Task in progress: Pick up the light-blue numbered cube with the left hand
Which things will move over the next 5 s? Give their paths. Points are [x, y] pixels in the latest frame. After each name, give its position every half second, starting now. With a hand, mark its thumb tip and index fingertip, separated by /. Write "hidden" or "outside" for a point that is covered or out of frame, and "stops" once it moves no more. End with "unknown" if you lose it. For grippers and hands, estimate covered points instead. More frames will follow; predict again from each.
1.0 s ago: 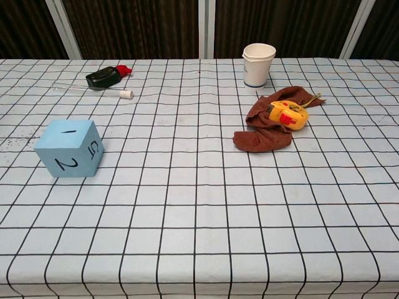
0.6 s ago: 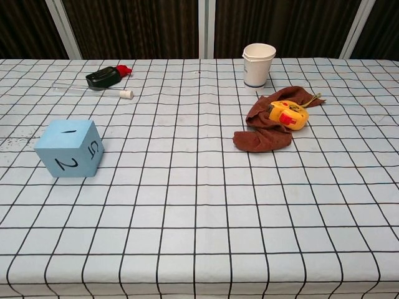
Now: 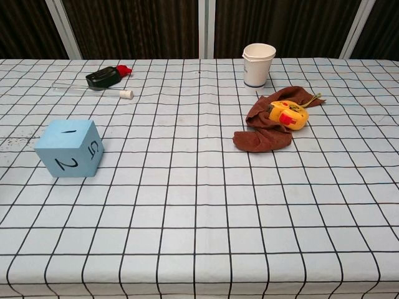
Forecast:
light-blue numbered cube: [70, 148] [70, 148] [70, 148] [70, 146] [73, 142] [78, 134] [75, 127] [61, 123] [51, 123] stops
left robot hand: outside [0, 193]/[9, 169] [17, 181]/[67, 164] [37, 168]/[77, 155] [51, 154]/[86, 145] [67, 135]/[97, 130] [70, 115]/[95, 112] [46, 103]/[69, 101] [25, 100]/[50, 97] [23, 98]/[49, 96] outside

